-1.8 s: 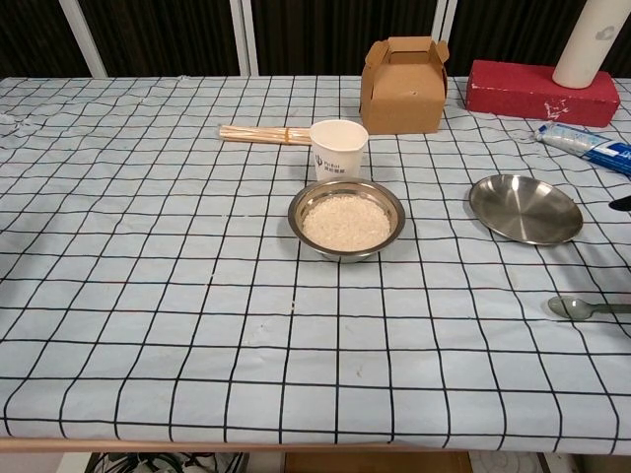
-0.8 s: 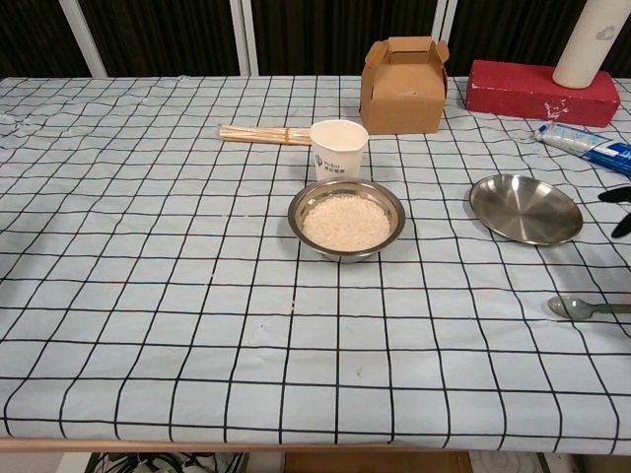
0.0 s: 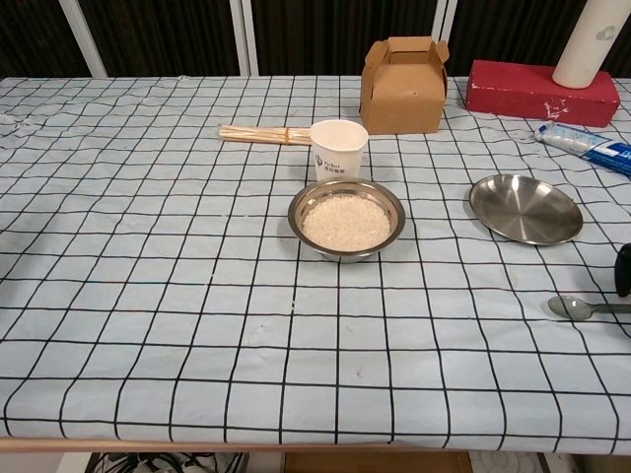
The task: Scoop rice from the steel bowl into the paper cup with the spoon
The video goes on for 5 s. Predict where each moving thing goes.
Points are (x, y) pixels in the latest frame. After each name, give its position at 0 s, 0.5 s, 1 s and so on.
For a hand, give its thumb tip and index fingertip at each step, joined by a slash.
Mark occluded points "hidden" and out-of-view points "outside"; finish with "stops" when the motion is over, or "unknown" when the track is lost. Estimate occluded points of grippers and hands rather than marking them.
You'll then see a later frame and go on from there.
grey spoon: (613, 308) (613, 308) (613, 308) (614, 307) (613, 302) (607, 277) (573, 200) (501, 156) (432, 170) (398, 181) (391, 181)
right five-fingered robot hand: (629, 304)/(622, 292) (629, 311)/(629, 297) (629, 315)/(629, 300) (629, 314)/(629, 301) (629, 309)/(629, 297) (629, 284)/(629, 272) (608, 204)/(603, 190) (540, 149)/(531, 134) (467, 157)/(457, 143) (425, 170)/(415, 157) (416, 171)/(406, 159)

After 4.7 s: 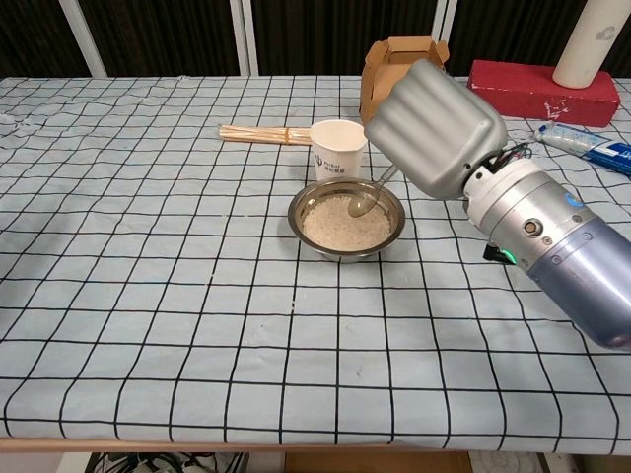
grey spoon: (387, 175) (393, 185) (388, 200) (381, 203) (376, 208) (381, 212) (388, 211) (391, 205) (392, 199) (394, 172) (398, 126)
right five-fingered robot hand: (412, 165)/(402, 153) (418, 175)/(408, 163) (415, 190)/(405, 178) (407, 194)/(397, 183) (402, 199)/(391, 188) (408, 206)/(397, 195) (417, 210)/(406, 197) (420, 206)/(411, 192) (422, 200)/(415, 186) (425, 175)/(421, 160) (431, 130)/(429, 115)

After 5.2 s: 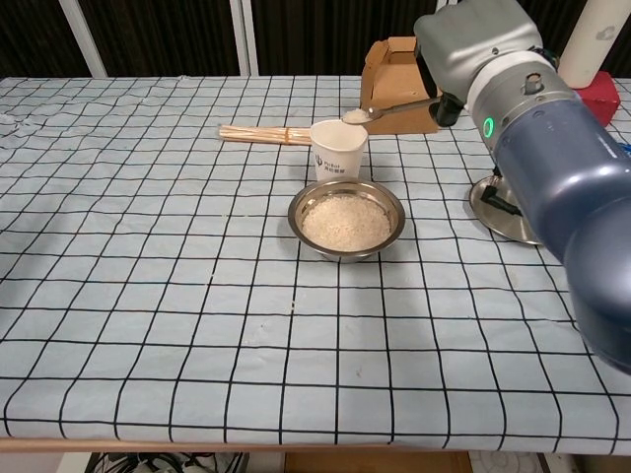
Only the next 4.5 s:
grey spoon: (400, 107) (408, 104) (402, 112) (381, 104) (376, 102) (375, 106) (376, 104) (420, 89) (532, 166) (554, 195)
right five-fingered robot hand: (435, 110)/(433, 96) (442, 104)/(440, 91) (434, 109)/(428, 97) (406, 97)/(397, 85) (398, 91)/(389, 79) (396, 94)/(387, 82) (397, 93)/(387, 82) (450, 82)/(440, 69) (571, 163)/(562, 147) (589, 196)/(581, 181)

